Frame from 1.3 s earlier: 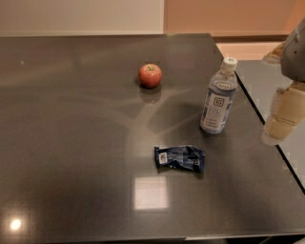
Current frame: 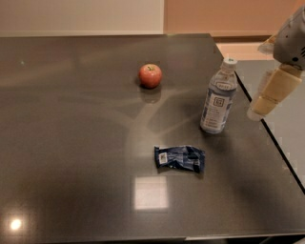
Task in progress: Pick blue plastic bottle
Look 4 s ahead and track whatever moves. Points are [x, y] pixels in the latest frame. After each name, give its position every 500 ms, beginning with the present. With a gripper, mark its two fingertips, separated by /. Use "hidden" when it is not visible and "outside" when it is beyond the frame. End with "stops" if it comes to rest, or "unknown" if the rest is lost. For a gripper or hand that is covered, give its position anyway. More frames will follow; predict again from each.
clear plastic bottle with blue label: [219, 97] [219, 97] [219, 97] [219, 97] [219, 97] [219, 97] [218, 95] [219, 90] [219, 81]
robot gripper: [254, 117]/[260, 49] [245, 110]/[254, 51] [240, 110]/[248, 55] [235, 114]/[242, 61] [229, 115]/[236, 63] [223, 112]/[231, 65] [216, 102]/[222, 80] [216, 98]/[222, 75] [216, 91]/[224, 65]

